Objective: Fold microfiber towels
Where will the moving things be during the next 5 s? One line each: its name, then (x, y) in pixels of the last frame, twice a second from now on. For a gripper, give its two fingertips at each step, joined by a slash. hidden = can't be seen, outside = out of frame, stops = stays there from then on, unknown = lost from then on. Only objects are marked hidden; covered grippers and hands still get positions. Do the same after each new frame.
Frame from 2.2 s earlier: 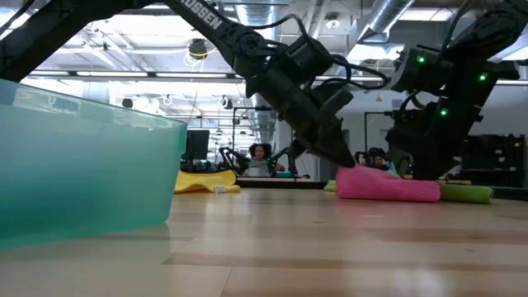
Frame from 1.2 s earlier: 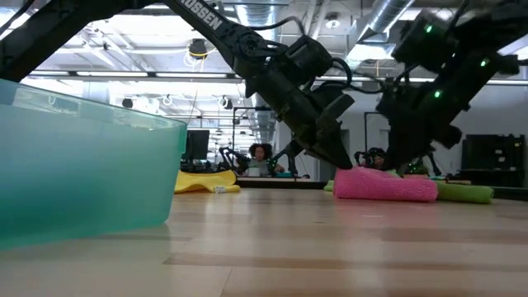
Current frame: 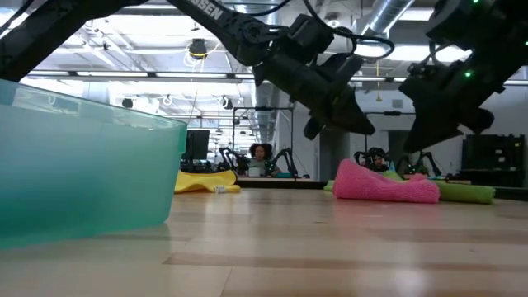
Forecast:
robot's left gripper: (375, 130)/(375, 130) (350, 171)/(350, 171) (347, 172)/(347, 172) (361, 135)/(361, 135) (363, 191)/(363, 191) (368, 137)/(368, 137) (366, 189)/(366, 189) (374, 161)/(374, 161) (375, 187)/(375, 187) (373, 159)/(375, 158) (366, 146)/(372, 136)
robot's right gripper: (405, 148)/(410, 150) (406, 159)/(411, 160) (397, 179)/(403, 180) (414, 199)/(420, 200) (414, 199)/(420, 200) (406, 178)/(411, 180) (402, 174)/(407, 176) (417, 198)/(423, 200) (413, 196)/(419, 198) (406, 183)/(412, 186) (395, 149)/(399, 154)

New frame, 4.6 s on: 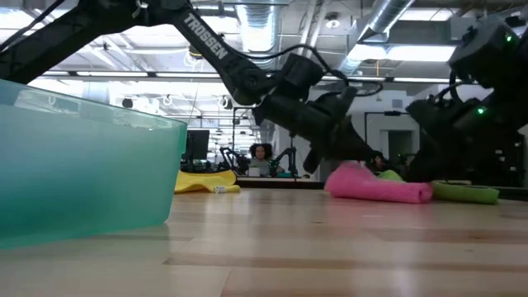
robot's left gripper: (373, 156)/(375, 153) (362, 143)/(368, 132) (340, 122)/(347, 109) (317, 154)/(329, 146) (344, 147)/(357, 133) (350, 143)/(365, 132) (352, 144)/(369, 131) (339, 167)/(364, 155) (336, 201)/(364, 193) (336, 207)/(349, 205) (357, 198)/(358, 198)
robot's right gripper: (403, 176)/(409, 180) (395, 145)/(400, 151) (394, 112)/(397, 119) (410, 53)/(414, 67) (420, 47)/(424, 64) (425, 49)/(429, 65) (427, 52)/(431, 67) (430, 54)/(433, 70) (433, 57)/(435, 72) stops

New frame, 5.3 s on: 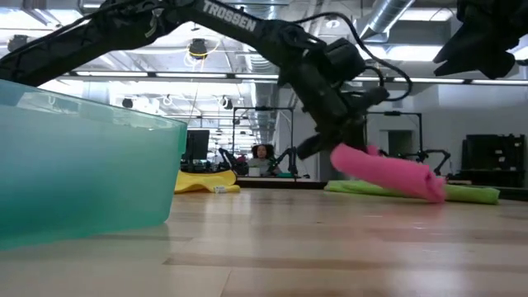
pink microfiber towel: (386, 172) (324, 100) (262, 28) (122, 37) (66, 76) (53, 111) (49, 137) (45, 158) stops
robot's left gripper: (368, 168)/(368, 168) (324, 114)/(324, 114) outside outside (42, 7)/(42, 7) (11, 125)/(13, 124) outside (57, 84)/(91, 65) (177, 91)/(199, 77) (162, 125)/(178, 123) (195, 142)/(210, 142)
robot's right gripper: (435, 61)/(437, 74) (436, 66)/(438, 76) (435, 65)/(437, 75) (433, 64)/(435, 74) (431, 62)/(433, 71) (431, 62)/(433, 71) (431, 62)/(433, 71) (429, 60)/(432, 69) (426, 54)/(429, 64) (419, 49)/(422, 59) (416, 54)/(421, 64)

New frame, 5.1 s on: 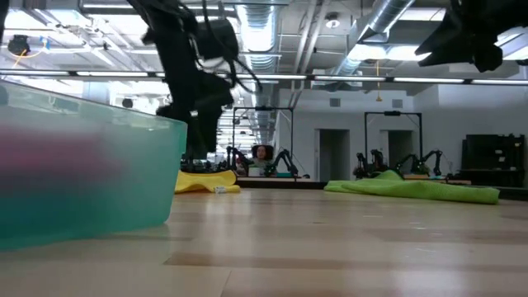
yellow microfiber towel: (196, 182) (197, 182) (197, 182) (220, 166) (242, 150) (247, 138) (232, 132) (233, 130) (238, 131) stops
robot's left gripper: (200, 151)/(214, 152) (228, 174)/(239, 179) (222, 195)/(227, 197) (257, 145)/(257, 145) (261, 73)/(261, 73) (252, 45)/(252, 45) (230, 36)/(230, 36) (230, 31)/(230, 30) (238, 30)/(238, 30) (249, 29)/(249, 29) (244, 29)/(244, 29)
robot's right gripper: (415, 55)/(421, 65) (415, 55)/(420, 65) (415, 54)/(420, 64) (394, 44)/(398, 53) (358, 64)/(362, 72) (314, 61)/(314, 70) (276, 102)/(277, 107) (263, 57)/(258, 67) (257, 41)/(253, 50) (257, 35)/(251, 43) (257, 33)/(251, 42)

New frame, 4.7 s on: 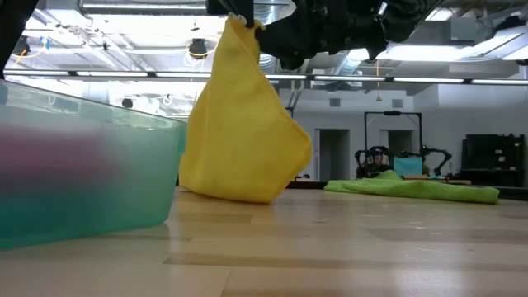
yellow microfiber towel: (241, 130) (241, 129) (242, 134) (259, 158) (276, 175) (280, 178) (279, 179) (277, 179) (274, 180) (281, 169) (289, 153)
robot's left gripper: (249, 28)/(249, 28) (247, 29)/(247, 29) (248, 32)/(248, 32) (240, 44)/(249, 41) (296, 76)/(308, 76) (331, 149)/(345, 147) (358, 169)/(373, 168) (357, 190)/(372, 192) (343, 201)/(356, 202) (351, 195)/(351, 195) (300, 96)/(300, 96)
robot's right gripper: (257, 34)/(251, 43) (256, 28)/(250, 37) (252, 32)/(252, 33) (276, 101)/(276, 101) (310, 135)/(310, 135) (318, 140)/(318, 140) (319, 138)/(319, 138) (320, 139)/(320, 139) (320, 139)/(320, 139) (317, 137)/(317, 137) (331, 106)/(332, 106)

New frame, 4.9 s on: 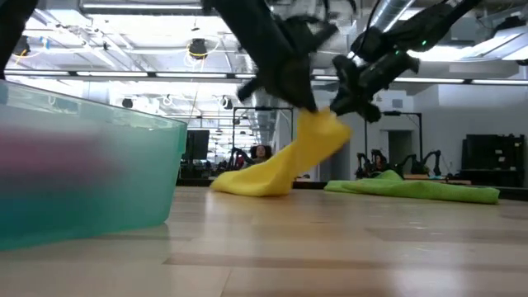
yellow microfiber towel: (289, 158) (292, 133) (288, 115) (262, 117) (273, 122) (278, 146) (269, 150) (266, 160) (261, 173) (259, 177) (258, 178)
robot's left gripper: (314, 113)/(314, 113) (257, 51)/(257, 51) (228, 57)/(228, 57) (216, 56)/(216, 56) (221, 72)/(221, 72) (188, 126)/(188, 126) (166, 125)/(166, 125) (174, 124)/(174, 124) (185, 141)/(185, 141) (185, 149)/(185, 149) (188, 148)/(188, 148)
robot's right gripper: (327, 115)/(327, 115) (354, 76)/(354, 76) (341, 60)/(341, 60) (317, 43)/(317, 43) (338, 61)/(338, 61) (366, 98)/(366, 98) (375, 105)/(375, 105) (359, 123)/(359, 123) (333, 141)/(333, 141) (322, 159)/(322, 159) (328, 161)/(328, 161)

